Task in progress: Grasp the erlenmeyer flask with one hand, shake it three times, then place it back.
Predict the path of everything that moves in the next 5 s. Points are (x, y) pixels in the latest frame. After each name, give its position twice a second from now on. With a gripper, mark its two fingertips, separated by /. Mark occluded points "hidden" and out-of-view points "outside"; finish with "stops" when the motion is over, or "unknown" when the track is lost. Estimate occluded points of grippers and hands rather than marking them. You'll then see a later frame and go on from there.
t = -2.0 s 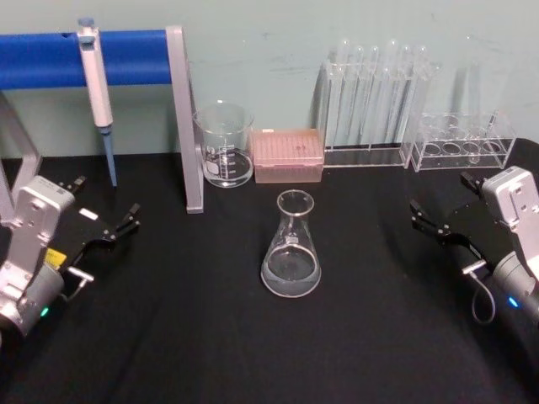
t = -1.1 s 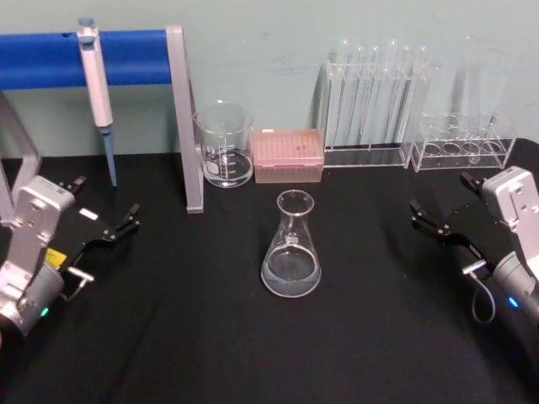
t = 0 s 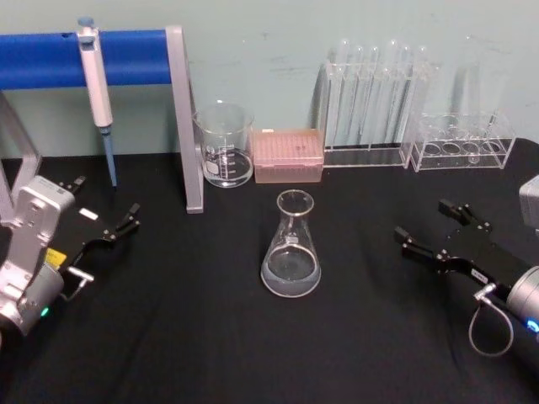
robot's right gripper: (404, 233)/(447, 206) (371, 243)/(410, 212) (330, 246)/(367, 212) (301, 245)/(336, 211) (285, 237)/(320, 202) (273, 233)/(307, 197) (267, 231)/(301, 196) (266, 227)/(301, 192) (267, 225)/(300, 193) (275, 217)/(293, 200) (277, 213)/(293, 198)

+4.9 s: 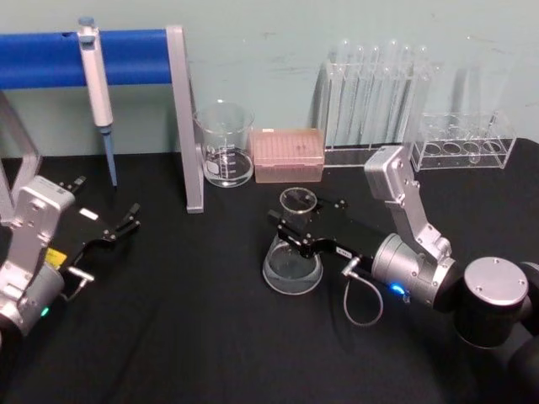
glass erlenmeyer flask: (294, 246) (309, 216) (324, 188) (335, 171) (325, 183) (295, 214) (278, 232) (282, 232) (299, 223) (336, 201) (351, 193)
robot's right gripper: (276, 215)/(292, 200) (288, 192)/(306, 178) (308, 150)/(328, 137) (321, 129)/(342, 116) (317, 140)/(338, 126) (279, 170)/(298, 153) (245, 210)/(262, 189) (244, 215)/(260, 193) (279, 184)/(298, 166) (324, 158)/(344, 143) (352, 151)/(373, 139)

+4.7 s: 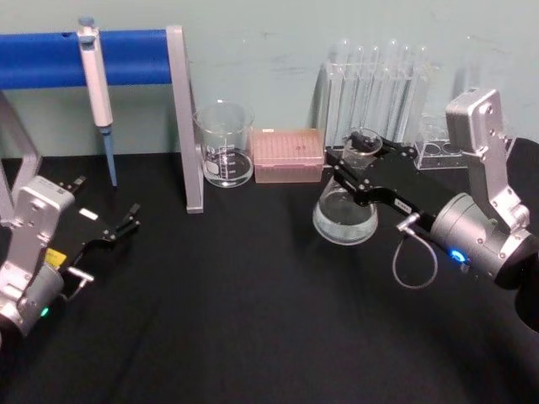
glass erlenmeyer flask: (350, 192) (352, 193) (353, 195) (329, 211) (287, 236) (267, 253) (267, 252) (296, 228) (329, 210) (363, 191) (348, 194)
robot's right gripper: (337, 155)/(357, 141) (360, 149)/(381, 137) (353, 154)/(373, 141) (310, 173)/(330, 158) (262, 205)/(280, 186) (241, 223)/(258, 201) (241, 223)/(257, 202) (280, 189)/(298, 172) (328, 161)/(348, 147) (356, 152)/(377, 139) (340, 155)/(360, 142)

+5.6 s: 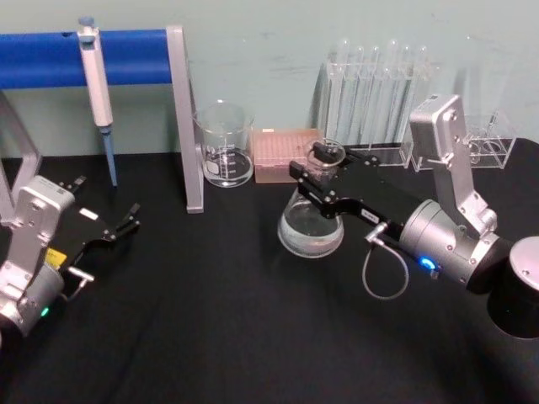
glass erlenmeyer flask: (315, 204) (297, 213) (292, 224) (287, 236) (284, 244) (280, 252) stops
robot's right gripper: (298, 167)/(317, 152) (278, 177)/(297, 161) (274, 190)/(292, 174) (268, 204)/(285, 188) (264, 214)/(281, 198) (263, 220)/(279, 205) (263, 225)/(280, 210) (264, 225)/(281, 210) (262, 228)/(284, 208) (255, 235)/(291, 202) (259, 238)/(294, 203)

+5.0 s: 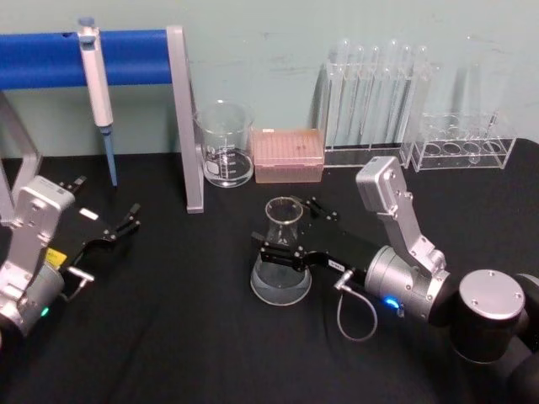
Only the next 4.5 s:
robot's right gripper: (259, 238)/(294, 203) (284, 246)/(319, 209) (324, 245)/(359, 206) (351, 202)/(395, 175) (355, 207)/(402, 188) (355, 222)/(401, 205) stops

